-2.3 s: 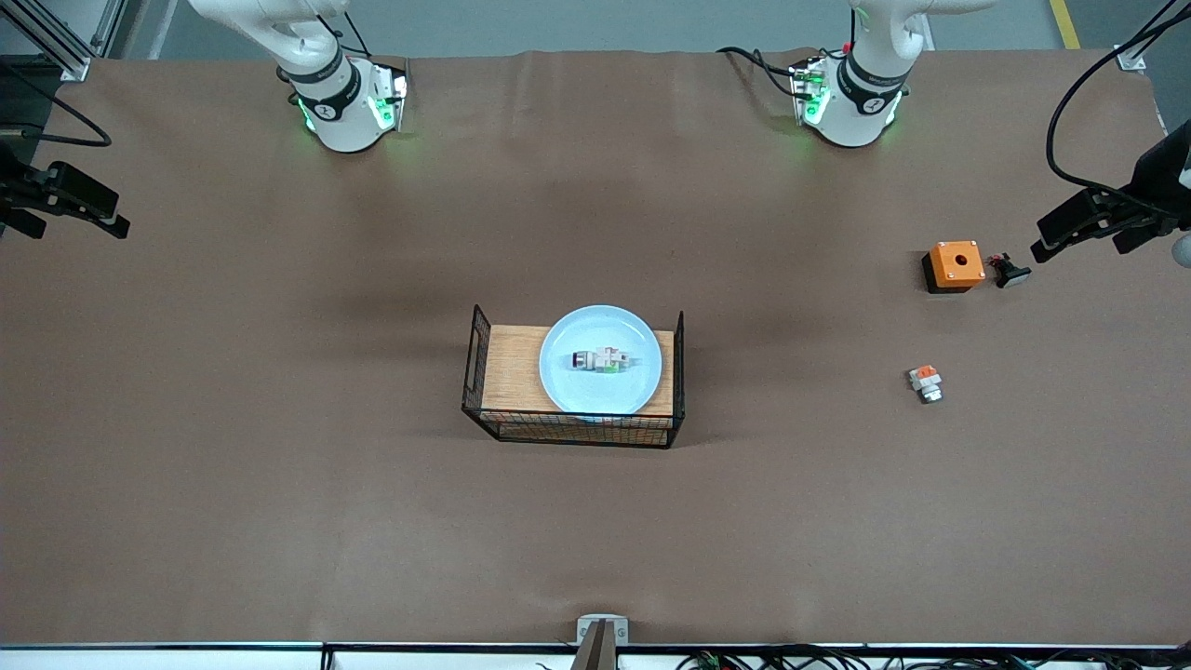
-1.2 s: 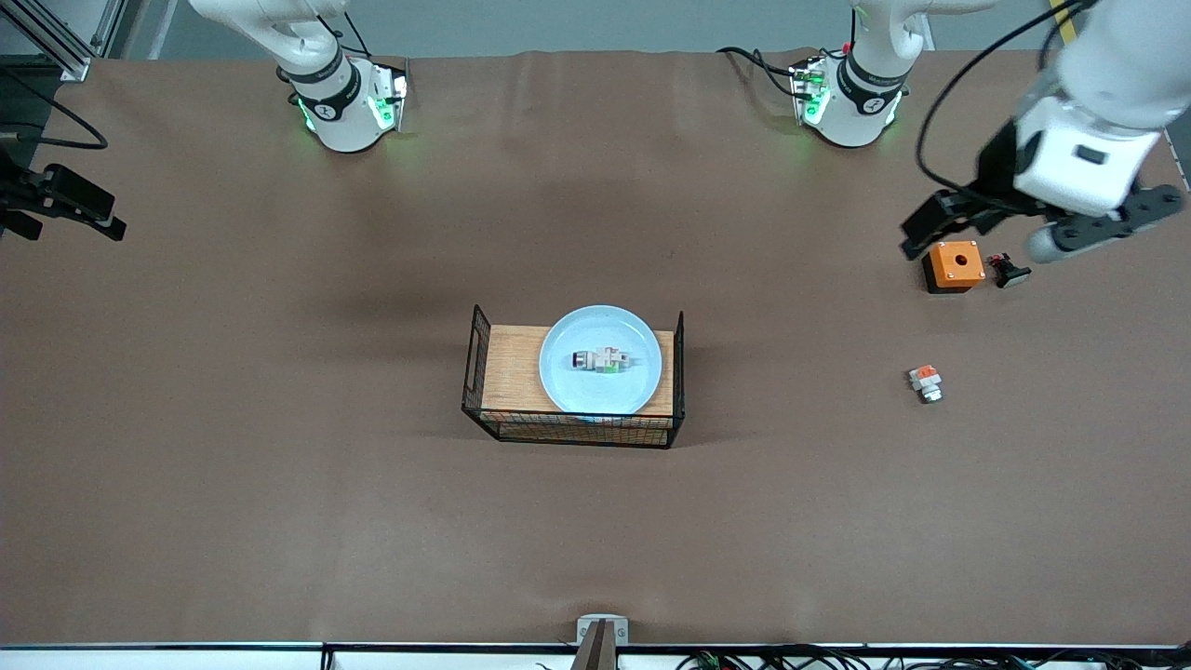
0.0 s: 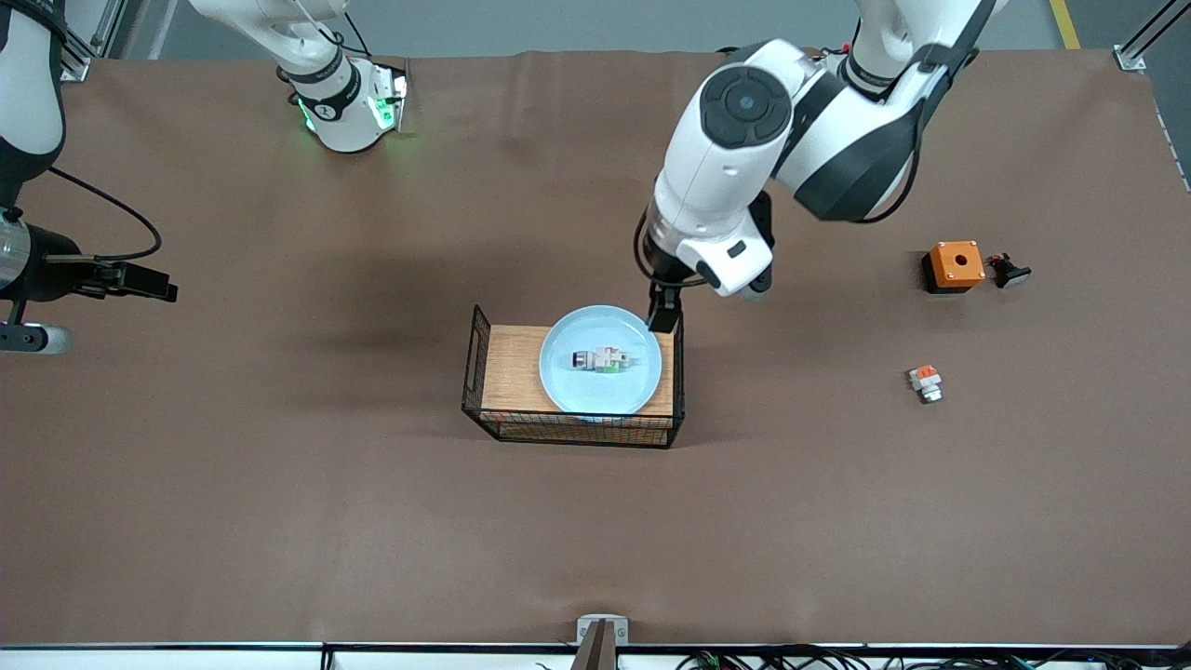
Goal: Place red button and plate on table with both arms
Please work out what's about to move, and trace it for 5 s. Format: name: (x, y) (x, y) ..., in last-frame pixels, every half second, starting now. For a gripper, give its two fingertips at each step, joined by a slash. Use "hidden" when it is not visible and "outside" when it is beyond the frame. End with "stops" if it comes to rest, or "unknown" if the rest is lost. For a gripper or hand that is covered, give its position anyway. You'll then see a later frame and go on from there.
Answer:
red-tipped button with green-white body: (599, 359) (599, 359) (599, 359) (599, 359) (599, 359) (598, 358) (594, 354) (594, 343) (640, 302) (724, 274) (812, 272)
robot's left gripper: (652, 322)/(656, 262) (624, 376)/(614, 318) (601, 372)/(594, 315) (602, 372)/(597, 322) (610, 379)/(605, 330) (608, 367)/(605, 346) (605, 365)/(603, 346) (601, 357)/(599, 336) (636, 317)/(638, 295) (731, 293)/(741, 272) (814, 282)/(833, 271)
robot's right gripper: (107, 291)/(173, 294) (111, 290)/(177, 293) (118, 290)/(182, 293) (130, 287)/(194, 290) (179, 286)/(241, 290) (249, 276)/(311, 282) (330, 264)/(391, 273) (423, 253)/(483, 266) (495, 267)/(554, 280) (522, 292)/(578, 305) (525, 327)/(580, 339)

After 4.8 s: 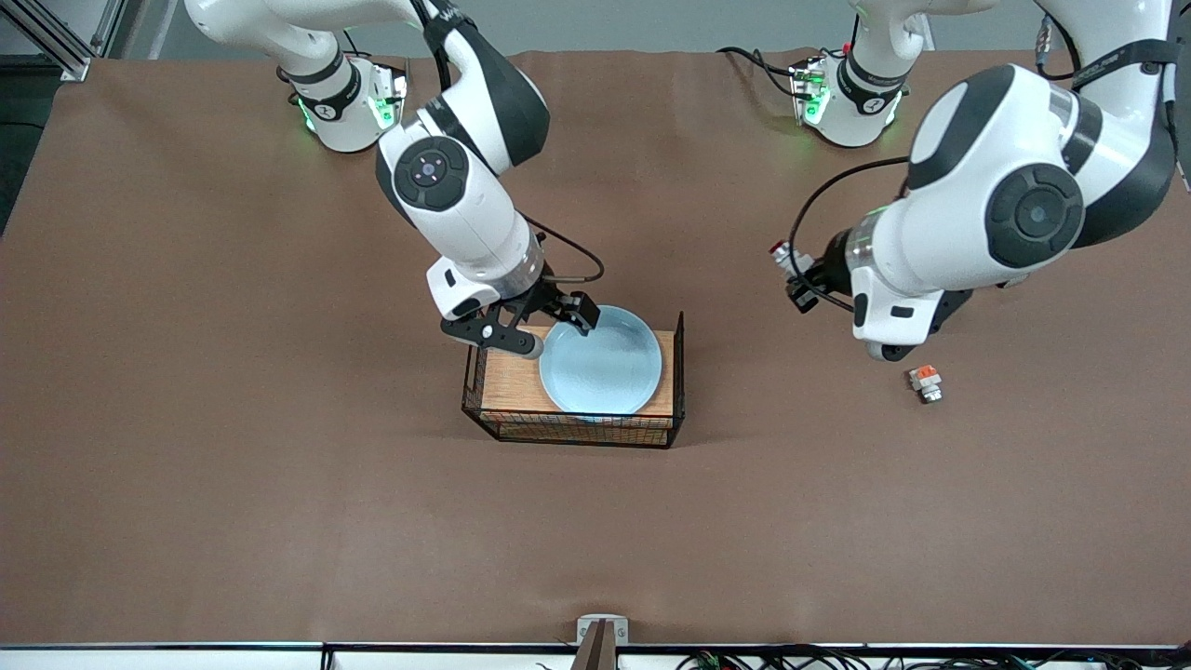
red-tipped button with green-white body: (791, 264) (848, 292) (827, 347) (841, 368) (844, 375) stops
robot's left gripper: (792, 285)/(809, 270) (839, 309)/(860, 303) (818, 351)/(837, 352) (837, 374)/(854, 374) (837, 383)/(854, 383) (842, 388)/(859, 388) (839, 396)/(880, 395) (896, 359)/(955, 355) (949, 311)/(1016, 300) (995, 283)/(1069, 269) (1030, 268)/(1110, 253)
robot's right gripper: (529, 315)/(584, 328) (521, 341)/(577, 351) (533, 349)/(589, 355) (534, 353)/(590, 355) (531, 356)/(586, 359) (531, 357)/(584, 360) (539, 362)/(579, 364) (545, 369)/(565, 370) (552, 371)/(554, 371) (548, 373)/(550, 373) (542, 372)/(545, 372)

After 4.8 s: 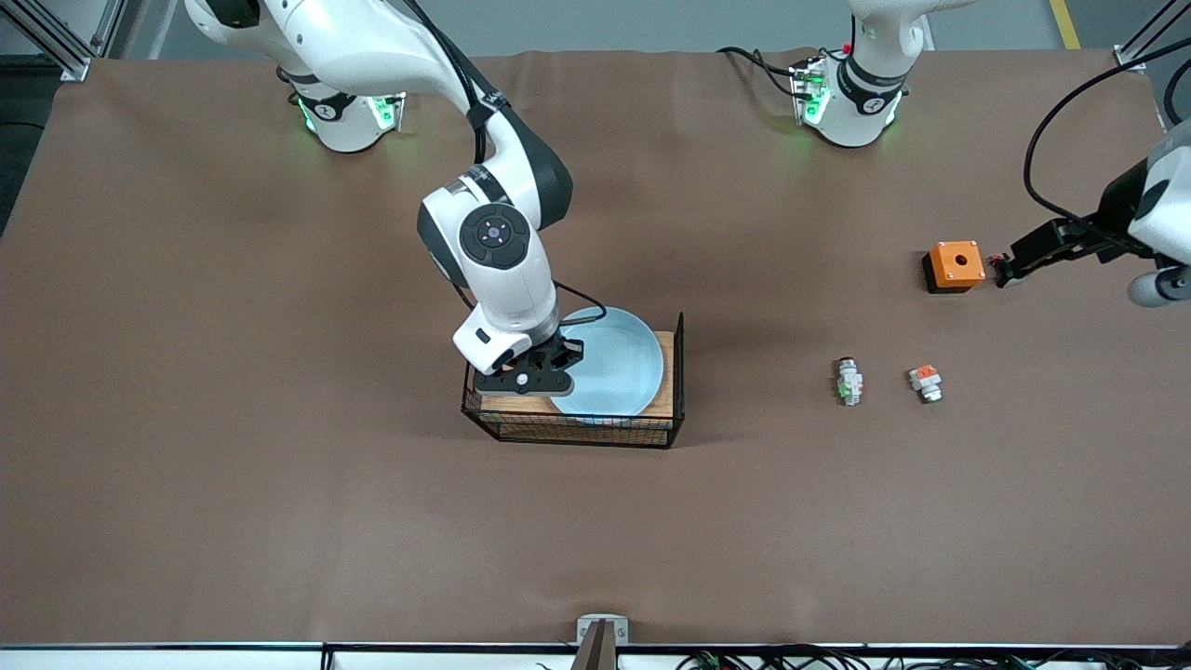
light blue plate: (603, 365) (599, 364) (601, 361) (577, 342) (494, 339) (351, 370) (273, 388) (289, 385) (298, 383) stops
robot's left gripper: (1017, 272)/(1095, 257) (1027, 261)/(1107, 247) (1016, 255)/(1094, 243) (1016, 255)/(1094, 242) (1009, 254)/(1087, 243) (1010, 256)/(1089, 243) (1012, 256)/(1091, 243) (1016, 256)/(1095, 242) (1026, 231)/(1103, 216) (1012, 245)/(1087, 231) (1009, 248)/(1085, 234)
robot's right gripper: (545, 374)/(547, 374) (540, 371)/(543, 371) (541, 363)/(544, 363) (527, 342)/(529, 342) (418, 330)/(420, 330) (236, 384)/(238, 383) (207, 413)/(209, 412) (244, 402)/(246, 402) (247, 405)/(259, 400) (218, 421)/(263, 401) (176, 356)/(237, 345)

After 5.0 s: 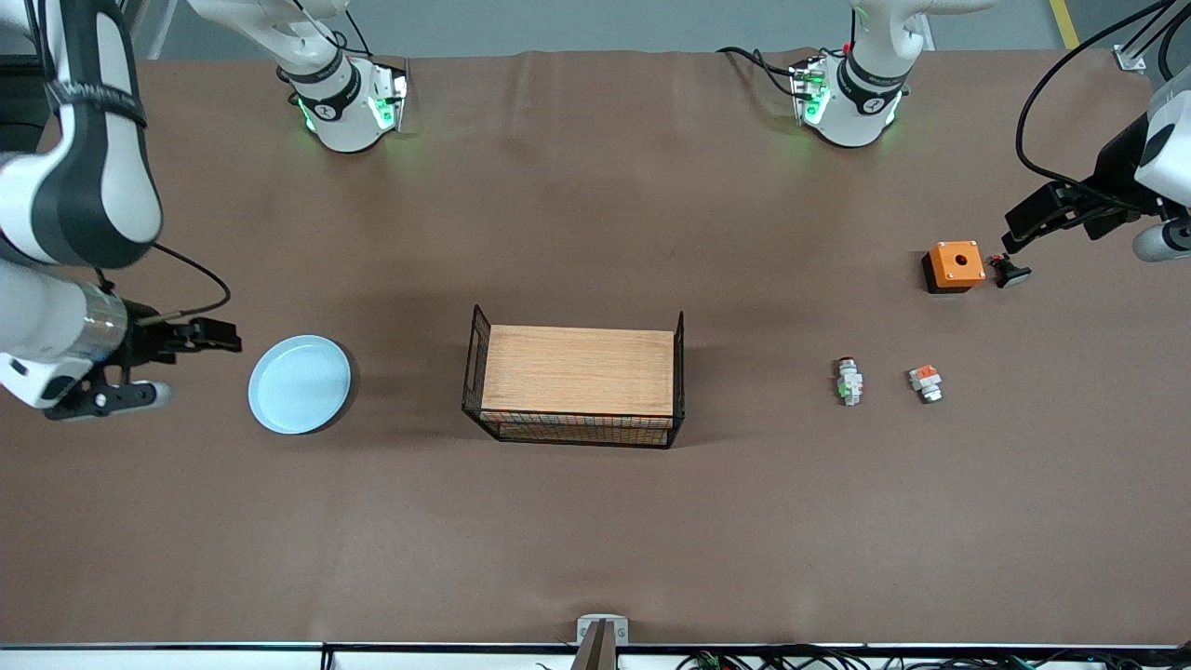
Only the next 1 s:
robot's right gripper: (177, 357)/(238, 346) (99, 303)/(172, 300) (97, 296)/(171, 296)

